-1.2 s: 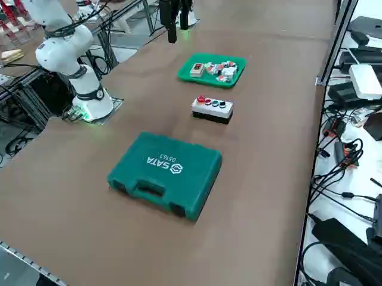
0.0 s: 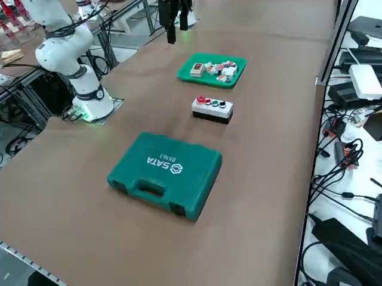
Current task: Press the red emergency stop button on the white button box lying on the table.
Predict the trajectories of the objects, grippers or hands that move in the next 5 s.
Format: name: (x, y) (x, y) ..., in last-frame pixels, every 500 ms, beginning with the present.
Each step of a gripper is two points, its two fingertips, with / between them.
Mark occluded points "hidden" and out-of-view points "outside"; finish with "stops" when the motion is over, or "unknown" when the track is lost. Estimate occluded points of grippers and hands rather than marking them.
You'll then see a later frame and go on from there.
gripper: (171, 43)/(184, 31) (172, 46)/(184, 34) (175, 50)/(178, 48) (174, 50)/(174, 49) (182, 57)/(182, 56) (197, 76)/(197, 75) (199, 90)/(199, 90) (201, 98)/(201, 97) stops

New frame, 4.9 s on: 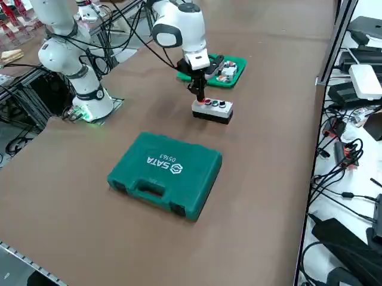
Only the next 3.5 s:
gripper: (201, 100)/(201, 100) (201, 101)/(201, 100) (201, 101)/(201, 101) (201, 96)/(201, 96) (200, 69)/(200, 69) (197, 53)/(200, 51) (179, 52)/(193, 40) (175, 46)/(188, 34)

